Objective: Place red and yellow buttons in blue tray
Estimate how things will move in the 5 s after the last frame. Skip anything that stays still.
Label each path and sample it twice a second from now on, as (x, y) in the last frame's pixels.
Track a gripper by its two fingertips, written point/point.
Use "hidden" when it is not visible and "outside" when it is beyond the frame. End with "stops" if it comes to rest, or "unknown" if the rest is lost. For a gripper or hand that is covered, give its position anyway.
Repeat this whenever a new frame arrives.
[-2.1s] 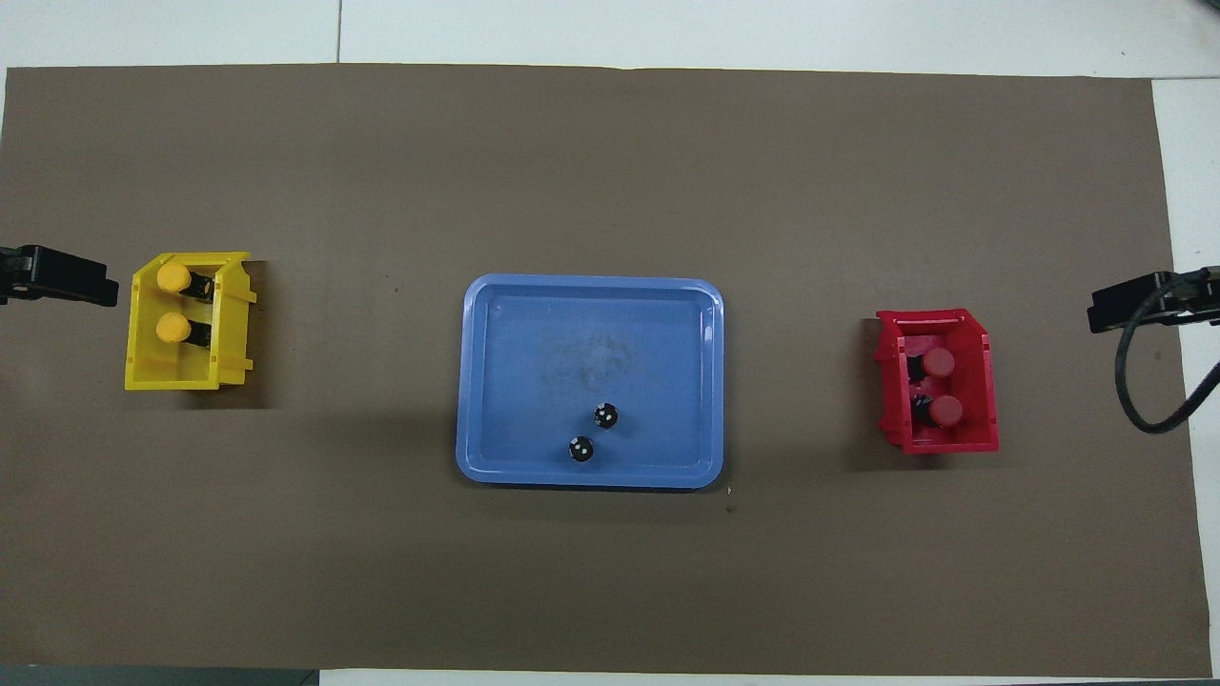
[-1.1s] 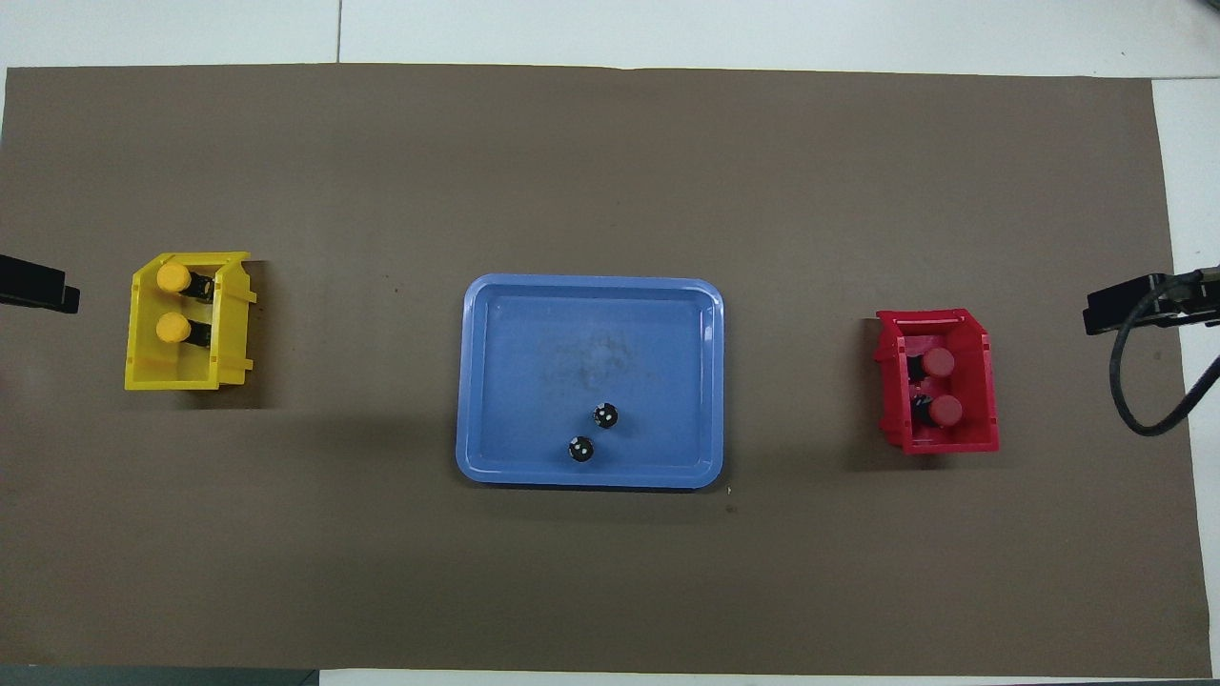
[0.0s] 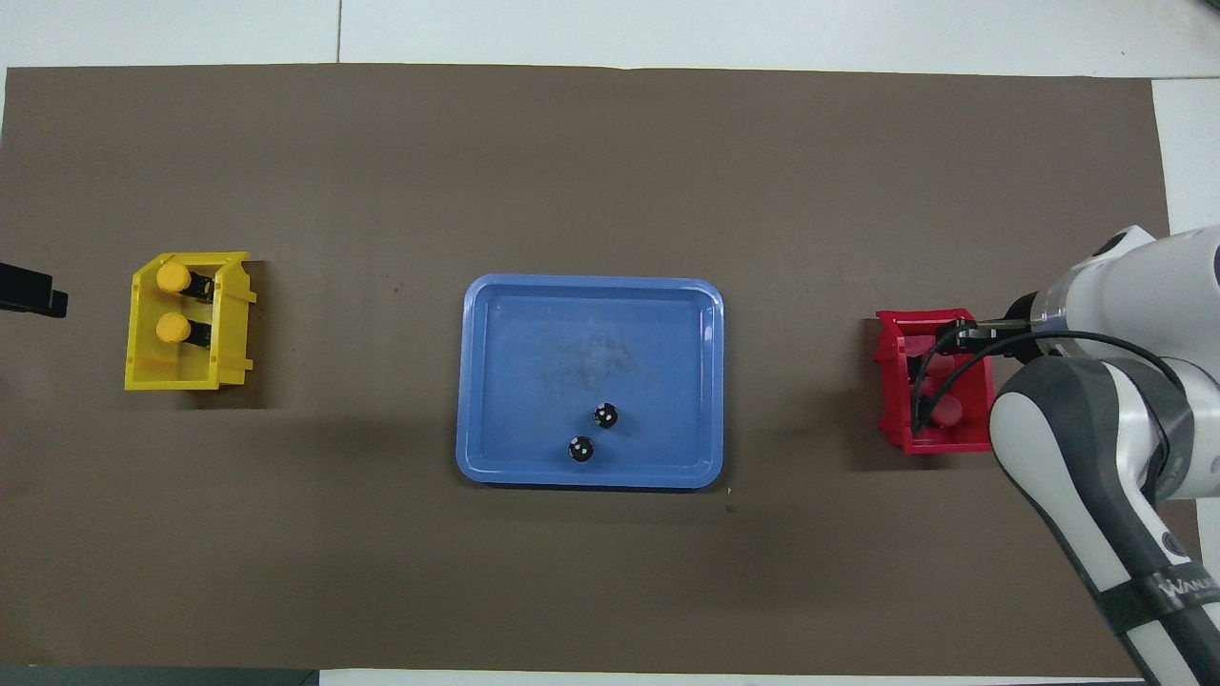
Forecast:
red button: (932, 364) (932, 364) (932, 364) (932, 364) (959, 347) (786, 305) hidden hidden hidden (606, 345) (606, 345)
yellow button: (183, 282) (183, 282) (183, 282) (183, 282) (183, 282) (183, 282) (183, 282) (183, 282) (174, 273) (240, 251) (444, 270)
robot's left gripper: (50, 303)/outside (50, 308)/outside (56, 322)/outside (56, 322)/outside (38, 320)/outside (54, 277)/outside (176, 247)/(125, 249) (197, 267)/(148, 269) (187, 267)/(156, 269) (173, 206)/(136, 212) (485, 268)/(453, 271)
robot's right gripper: (1002, 344)/(943, 343) (973, 354)/(926, 353) (965, 360)/(919, 359) (950, 359)/(913, 359) (976, 348)/(942, 350) (818, 291)/(779, 287) (613, 327)/(580, 322) (618, 342)/(587, 338) (632, 332)/(580, 324) (825, 317)/(761, 317) (994, 392)/(936, 399)

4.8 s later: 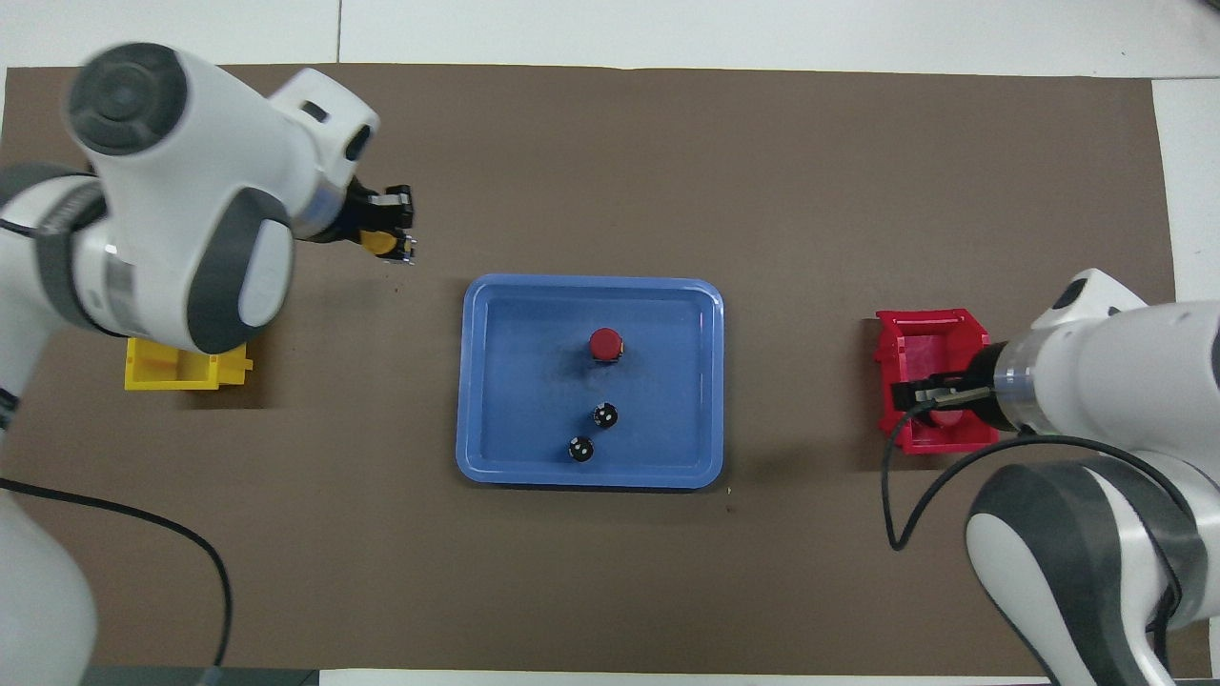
red button: (938, 410) (938, 410) (938, 410) (938, 410) (943, 405) (863, 341) hidden hidden (679, 354) stops
yellow button: (387, 244) (533, 310) (556, 340) stops
yellow button: hidden (181, 330) (181, 330) (181, 330) (181, 330) (181, 330) (181, 330) (181, 330) (181, 330) (151, 286) (392, 300)
robot's left gripper: (393, 227)/(360, 232) (546, 297)/(515, 299) (562, 327)/(532, 330) (546, 321)/(498, 327) (255, 266)/(168, 279) (126, 275)/(59, 284) (167, 289)/(109, 296) (183, 308)/(128, 315) (191, 314)/(146, 319) (137, 278)/(102, 282) (401, 272)/(368, 279)
robot's right gripper: (963, 381)/(902, 389) (984, 385)/(932, 391) (970, 392)/(922, 397) (970, 404)/(926, 409) (967, 401)/(936, 404) (916, 330)/(878, 332) (698, 330)/(665, 328) (700, 354)/(669, 353) (725, 337)/(671, 334) (1010, 281)/(910, 262) outside/(1152, 309)

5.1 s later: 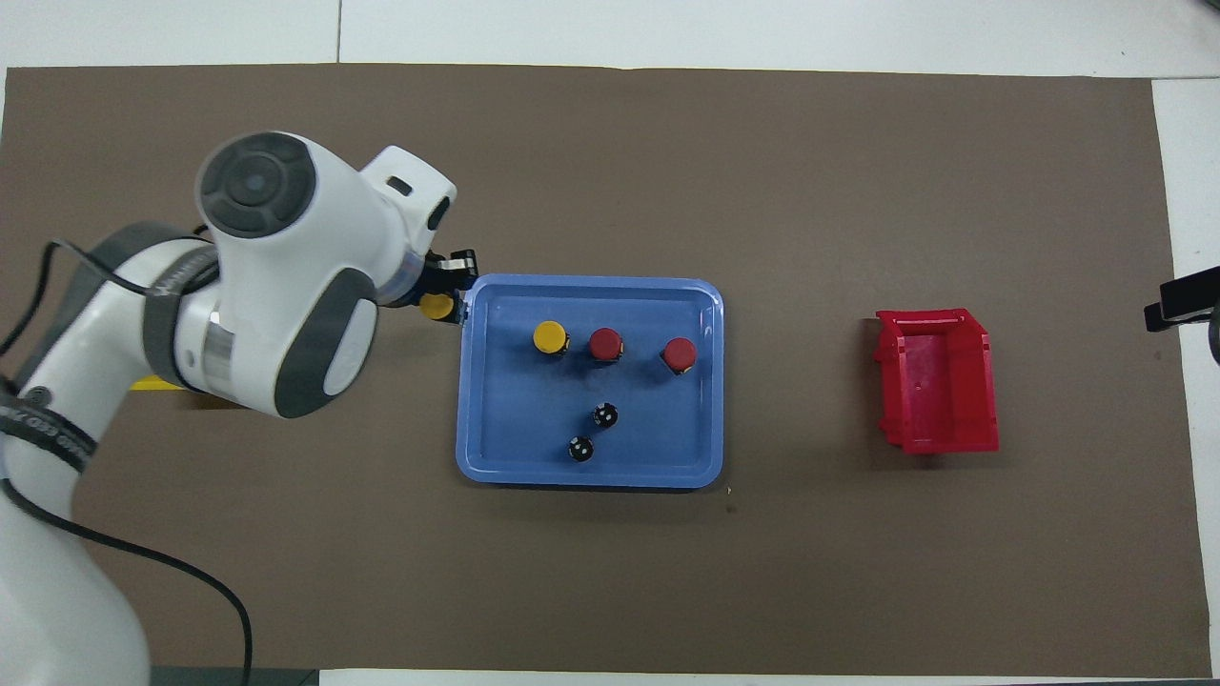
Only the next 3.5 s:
yellow button: (440, 305) (494, 337) stops
robot's left gripper: (440, 283)/(407, 290) (508, 321)/(477, 326) (502, 325)/(472, 331) (495, 324)/(465, 331) (503, 312)/(436, 327) (358, 264)/(272, 276) (132, 279)/(34, 286) (73, 297)/outside

